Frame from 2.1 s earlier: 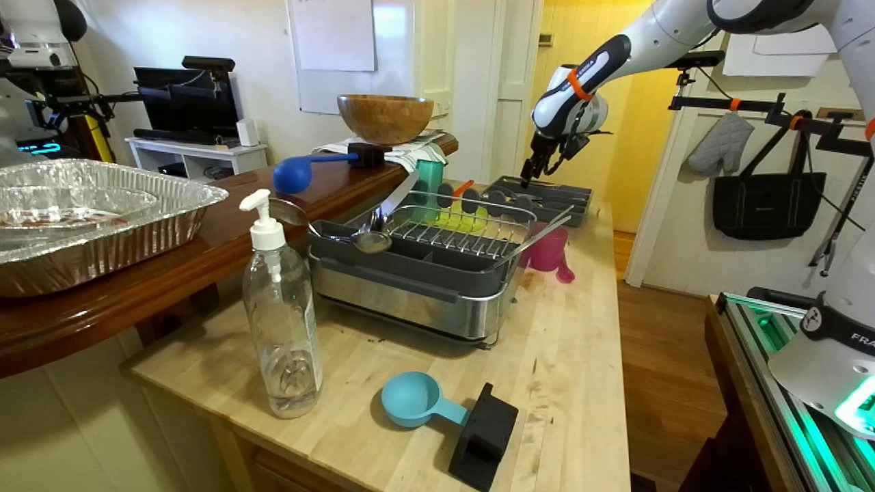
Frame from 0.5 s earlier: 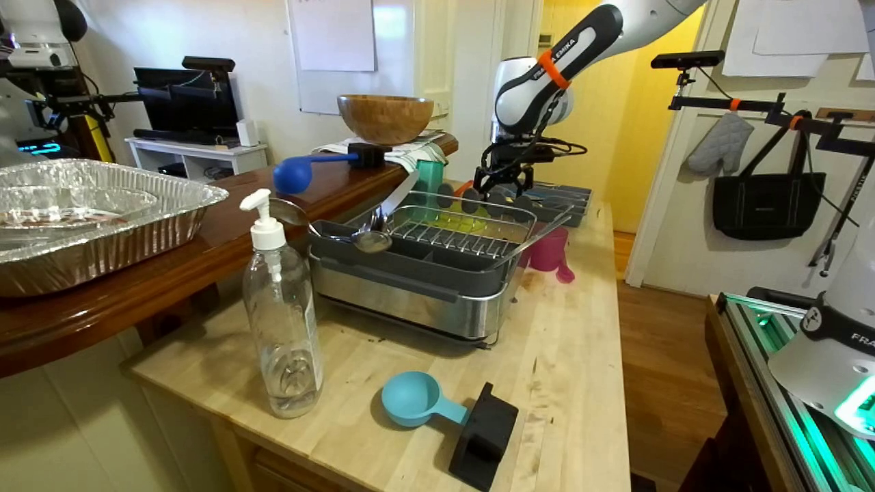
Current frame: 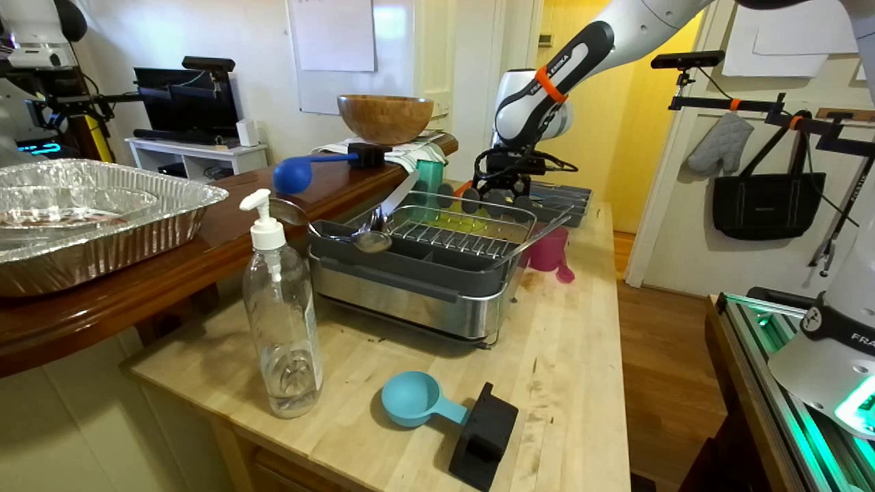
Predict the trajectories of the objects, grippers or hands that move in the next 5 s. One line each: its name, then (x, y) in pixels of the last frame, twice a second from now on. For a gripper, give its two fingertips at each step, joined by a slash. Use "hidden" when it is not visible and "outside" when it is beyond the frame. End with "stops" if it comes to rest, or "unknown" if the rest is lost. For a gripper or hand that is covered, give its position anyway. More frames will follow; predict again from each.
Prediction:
yellow-green bowl: (462, 223) (462, 223) (462, 223) (474, 227) (486, 231) (496, 234) stops
light green plastic spoon: (468, 219) (468, 219) (468, 219) (479, 223) (491, 227) (502, 231) stops
gripper: (512, 210)/(481, 208) (505, 223)/(482, 220) (495, 221)/(490, 221) (500, 218)/(499, 218) (520, 222)/(519, 222) (543, 228)/(536, 228) (556, 220)/(531, 220) (542, 205)/(514, 204) (526, 209)/(504, 213) (517, 219)/(503, 225) (510, 228)/(505, 232)

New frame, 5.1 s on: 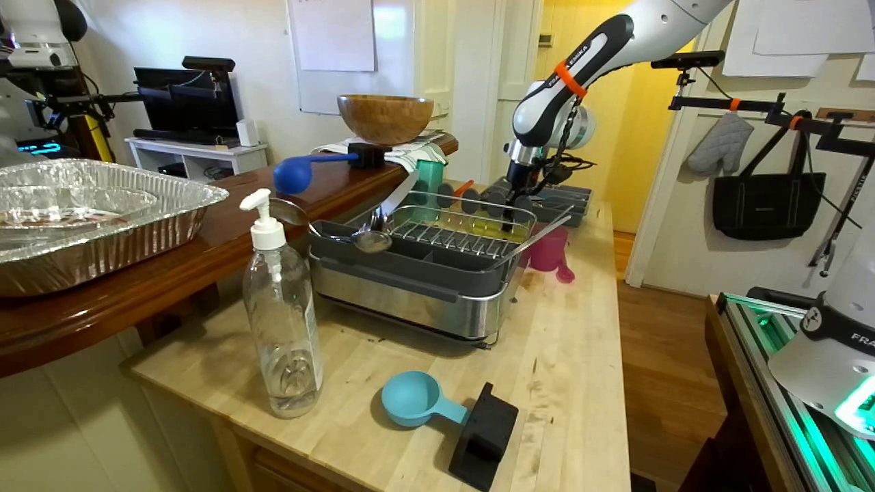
light green plastic spoon: (506, 231) (511, 229) (524, 216) (537, 219) (550, 222) (561, 224) (566, 220) (571, 217) (577, 220) (578, 226) (576, 235)
gripper: (509, 229)/(506, 231) (509, 224)/(508, 225) (521, 215)/(520, 216) (534, 210)/(533, 210) (547, 218)/(546, 219) (562, 224)/(560, 225) (567, 222)/(565, 223) (572, 216)/(570, 216) (578, 218)/(576, 219) (580, 224)/(578, 225) (578, 228)/(575, 228)

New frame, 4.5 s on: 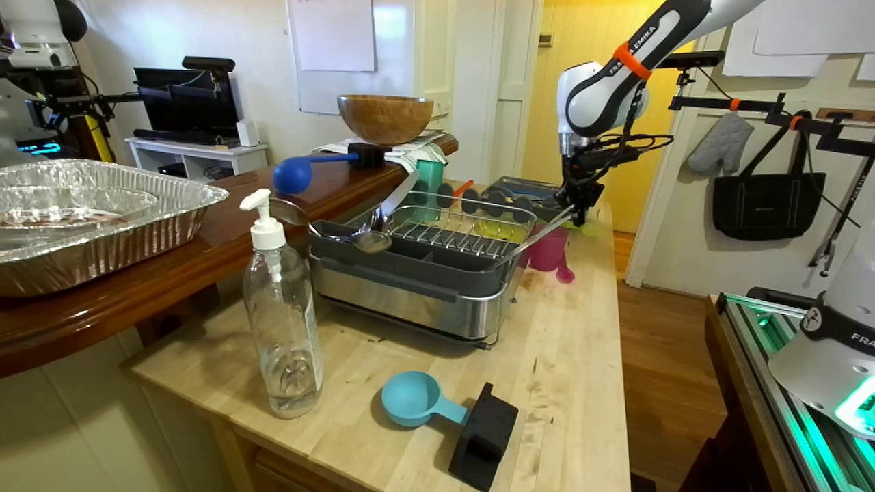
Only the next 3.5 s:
gripper: (580, 225)/(578, 225) (578, 228)/(575, 229) (582, 221)/(562, 226) (581, 206)/(552, 213) (576, 193)/(549, 197) (576, 186)/(556, 191) (581, 179)/(568, 185) (582, 178)/(571, 184)

